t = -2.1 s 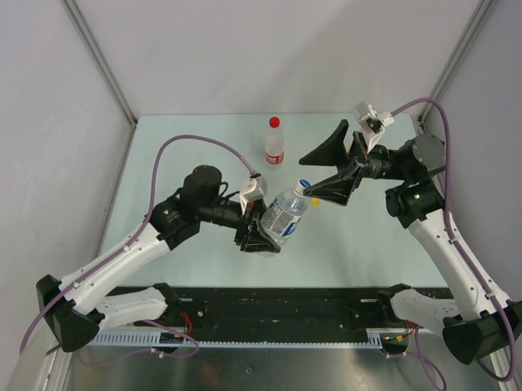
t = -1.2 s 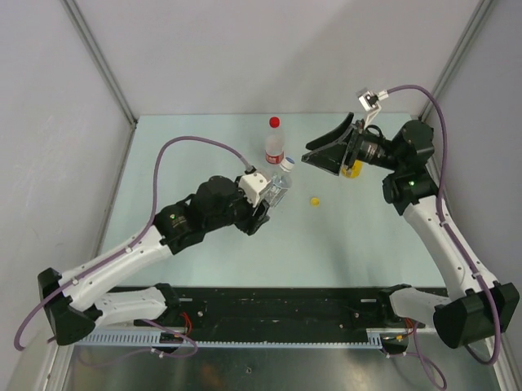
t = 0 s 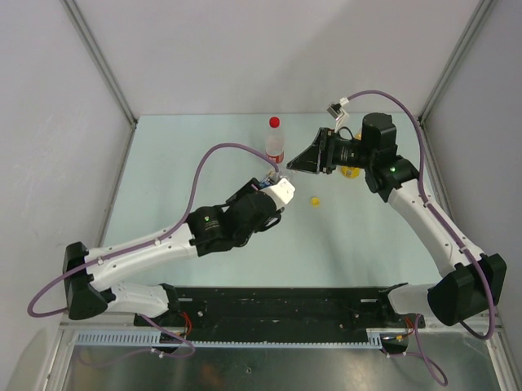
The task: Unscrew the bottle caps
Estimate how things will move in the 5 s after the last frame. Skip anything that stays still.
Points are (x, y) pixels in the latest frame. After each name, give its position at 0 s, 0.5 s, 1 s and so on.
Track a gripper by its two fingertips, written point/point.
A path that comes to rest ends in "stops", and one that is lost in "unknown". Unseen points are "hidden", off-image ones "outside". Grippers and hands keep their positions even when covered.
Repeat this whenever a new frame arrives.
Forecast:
clear bottle with blue label: (268, 188) (268, 188) (276, 196) (282, 207) (283, 217) (271, 211) (260, 200) (255, 195) (255, 196) (255, 198) (259, 199)
white cap with blue top: (290, 169) (291, 169) (296, 167) (300, 163) (305, 158) (312, 161) hidden hidden hidden (297, 218) (297, 218)
robot's left gripper: (246, 194)/(261, 208) (245, 193)/(260, 207) (252, 199)/(267, 214) (275, 217)/(281, 235) (280, 228)/(281, 246) (269, 223)/(273, 239) (253, 212)/(263, 222) (254, 210)/(263, 219) (256, 212)/(264, 221) (256, 212)/(264, 223) (261, 214)/(266, 227)
robot's right gripper: (288, 165)/(294, 164) (289, 163)/(292, 163) (289, 164)/(292, 163) (296, 163)/(297, 158) (302, 158)/(304, 152) (310, 155)/(315, 153) (298, 197)/(304, 196) (294, 210)/(305, 208) (291, 202)/(314, 197) (303, 180)/(323, 175) (300, 172)/(309, 164)

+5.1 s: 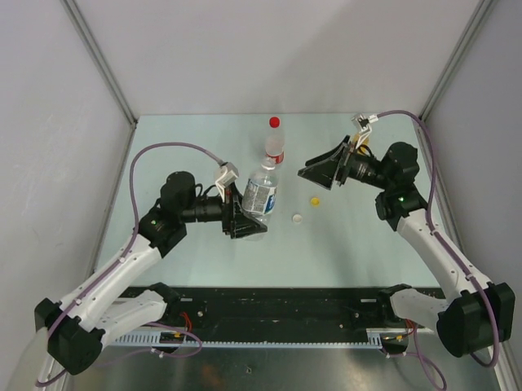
clear bottle with blue label: (260, 199) (270, 201) (273, 204) (272, 204) (268, 205) (293, 182) (310, 172) (328, 170) (343, 187) (347, 192) (347, 192)
robot's left gripper: (263, 215)/(267, 227) (272, 218)/(275, 230) (274, 220)/(277, 233) (274, 221)/(278, 233) (262, 202)/(273, 223) (247, 190)/(263, 213) (247, 189)/(263, 212) (249, 192)/(266, 213) (252, 194)/(269, 215) stops
robot's right gripper: (299, 170)/(306, 162) (285, 174)/(285, 164) (278, 173)/(279, 167) (277, 173)/(277, 168) (279, 178)/(283, 173) (306, 161)/(315, 158) (324, 153)/(333, 151) (339, 153)/(350, 152) (356, 164)/(366, 165) (355, 172)/(366, 173) (345, 168)/(369, 170)

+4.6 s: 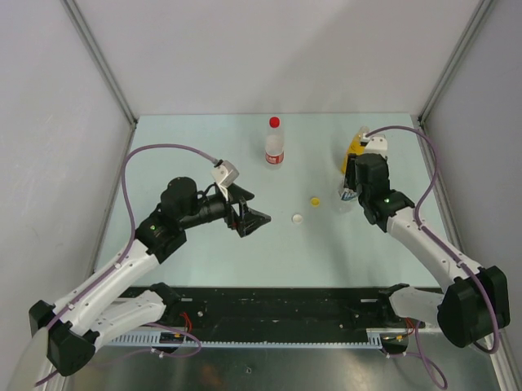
clear bottle with red label: (275, 146) (275, 146) (275, 146) (275, 146) (275, 146) (275, 146) (264, 150) (276, 154) (283, 195) (277, 203) (277, 200)
robot's left gripper: (255, 197)/(270, 217) (254, 196)/(269, 217) (248, 190)/(266, 210) (240, 188)/(260, 207) (240, 189)/(261, 208) (238, 190)/(260, 208) (237, 191)/(259, 209) (233, 189)/(256, 207) (247, 192)/(264, 213) (266, 206)/(279, 226) (271, 208)/(282, 224)
robot's right gripper: (351, 173)/(368, 174) (343, 166)/(370, 167) (330, 158)/(360, 157) (300, 144)/(328, 142) (272, 124)/(297, 121) (260, 122)/(281, 120) (261, 126)/(270, 124) (276, 121)/(284, 119) (287, 160)/(293, 157) (284, 163)/(288, 160) (284, 160)/(288, 157)

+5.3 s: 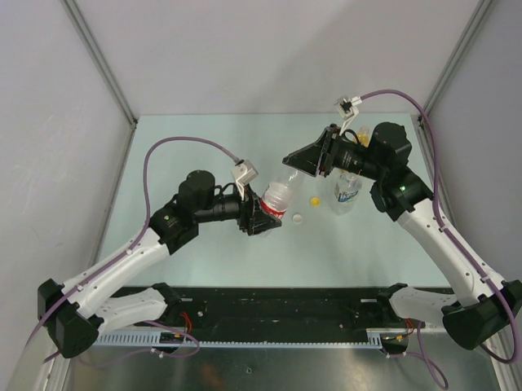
clear bottle with red label: (277, 200) (271, 193) (270, 205) (269, 210) (268, 209) (268, 210) (268, 208) (264, 206) (264, 205) (270, 211) (274, 218)
red cap: hidden (292, 159) (296, 178) (295, 186) (293, 185) (294, 187) (293, 185) (291, 181) (292, 177) (296, 180) (301, 187)
robot's left gripper: (273, 209)/(281, 222) (262, 208)/(272, 220) (249, 216)/(262, 231) (241, 216)/(254, 230) (240, 216)/(253, 230) (241, 216)/(254, 230) (240, 215)/(253, 229) (239, 214)/(253, 228) (243, 214)/(256, 229) (256, 223)/(265, 238) (265, 232)/(269, 248)
robot's right gripper: (284, 159)/(288, 156) (287, 150)/(302, 145) (291, 150)/(307, 149) (291, 175)/(306, 175) (291, 184)/(300, 186) (291, 186)/(299, 188) (293, 183)/(297, 184) (291, 180)/(295, 182) (292, 177)/(295, 176) (297, 180)/(299, 176) (304, 187)/(303, 181)

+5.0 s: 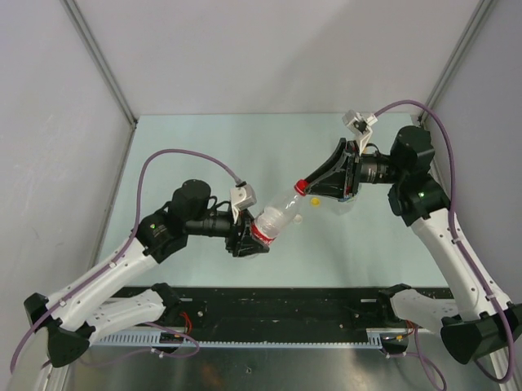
clear bottle with red label: (274, 218) (273, 210) (272, 202) (270, 194) (267, 192) (267, 194) (269, 190) stops
red cap: (302, 187) (299, 177) (297, 167) (293, 159) (287, 156) (288, 159) (288, 154) (287, 149) hidden hidden (287, 152)
robot's left gripper: (266, 233)/(269, 249) (271, 239)/(271, 255) (268, 222)/(272, 239) (262, 208)/(271, 222) (257, 210)/(268, 223) (257, 210)/(267, 223) (261, 210)/(273, 221) (259, 203)/(273, 214) (262, 203)/(276, 214) (262, 203)/(276, 214) (258, 204)/(272, 215)
robot's right gripper: (304, 188)/(304, 181) (311, 193)/(309, 183) (312, 185)/(311, 164) (309, 160)/(311, 141) (309, 156)/(316, 144) (308, 144)/(322, 141) (293, 147)/(308, 146) (289, 146)/(305, 145) (284, 146)/(295, 145) (282, 144)/(288, 144) (279, 144)/(284, 145)

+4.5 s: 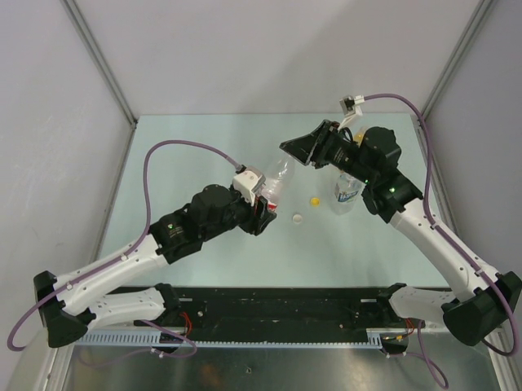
clear bottle with red label: (272, 187) (270, 187) (269, 187) (274, 200) (278, 210) (281, 216) (277, 212) (271, 207) (267, 202) (262, 198) (262, 195)
red cap: hidden (287, 152) (288, 152) (291, 159) (294, 165) (299, 171) (292, 167) (289, 198) (285, 233) (283, 248) (285, 254)
robot's left gripper: (262, 203)/(276, 214) (258, 204)/(272, 215) (256, 204)/(271, 215) (268, 211)/(277, 224) (284, 229)/(285, 244) (287, 236)/(285, 252) (283, 227)/(284, 243) (275, 222)/(279, 238) (265, 218)/(273, 232) (255, 212)/(266, 225) (257, 211)/(267, 223)
robot's right gripper: (281, 144)/(288, 144) (279, 145)/(283, 145) (279, 146)/(283, 146) (279, 149)/(281, 147) (287, 164)/(285, 157) (292, 172)/(289, 163) (291, 167)/(290, 152) (293, 157)/(297, 138) (293, 153)/(299, 138) (289, 154)/(296, 142) (271, 170)/(276, 158)

